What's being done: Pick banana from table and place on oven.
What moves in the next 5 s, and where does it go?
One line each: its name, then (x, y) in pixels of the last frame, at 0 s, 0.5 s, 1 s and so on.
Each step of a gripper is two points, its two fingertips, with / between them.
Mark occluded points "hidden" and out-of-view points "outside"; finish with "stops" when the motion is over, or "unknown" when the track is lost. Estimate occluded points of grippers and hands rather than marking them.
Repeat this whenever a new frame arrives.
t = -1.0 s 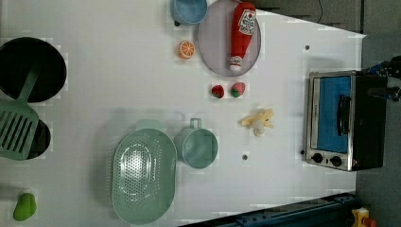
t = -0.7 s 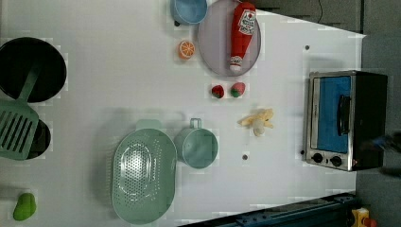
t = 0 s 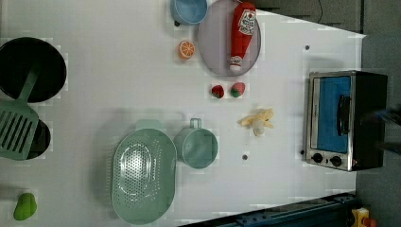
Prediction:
peeled toy banana: (258, 121) (258, 121) (258, 121) (258, 121) (258, 120) (290, 108) (338, 92) (374, 94) (380, 108) (374, 116) (374, 116)
black robot gripper: (362, 117)/(377, 145) (291, 109)/(308, 130) (274, 108)/(289, 128) (254, 116)/(269, 133) (249, 121)/(263, 130) (280, 111)/(293, 120) (326, 95)/(340, 108) (363, 95)/(379, 110) (370, 110)/(384, 121) (364, 119)/(379, 128) (365, 117)/(381, 129)

